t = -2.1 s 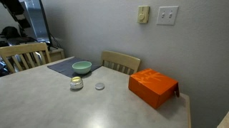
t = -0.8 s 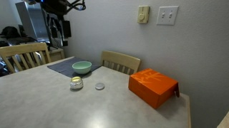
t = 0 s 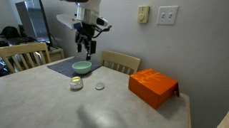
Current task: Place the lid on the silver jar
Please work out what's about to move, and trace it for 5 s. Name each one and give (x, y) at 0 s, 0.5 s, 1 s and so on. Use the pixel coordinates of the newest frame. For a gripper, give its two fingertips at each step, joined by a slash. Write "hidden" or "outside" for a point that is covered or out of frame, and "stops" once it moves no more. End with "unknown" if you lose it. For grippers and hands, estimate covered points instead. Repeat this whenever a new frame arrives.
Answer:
round silver lid: (100, 86) (100, 86) (100, 86) (100, 86) (100, 86) (100, 86) (100, 86) (100, 86) (98, 86) (95, 87) (95, 87)
gripper: (88, 60)/(80, 53) (97, 65)/(89, 58) (99, 77)/(92, 70) (101, 81)/(94, 74) (102, 81)/(95, 75) (102, 90)/(96, 83) (104, 90)/(98, 83) (104, 90)/(99, 84) (104, 88)/(100, 84) (102, 86)/(100, 84) (101, 90)/(96, 84)

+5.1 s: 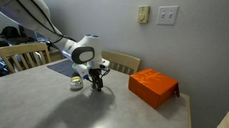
round silver lid: (95, 87) (95, 88) (93, 85) (92, 82) (90, 80) (84, 78) (77, 76) (73, 76) (74, 77) (76, 78) (76, 79)
gripper: (100, 91)/(94, 84) (97, 92)/(93, 84) (96, 91)/(93, 86) (93, 89)/(90, 84) (91, 82)/(89, 78) (84, 76)/(82, 72) (74, 73)/(71, 70) (74, 78)/(70, 74) (76, 79)/(71, 76) (80, 79)/(74, 77) (80, 79)/(73, 76)

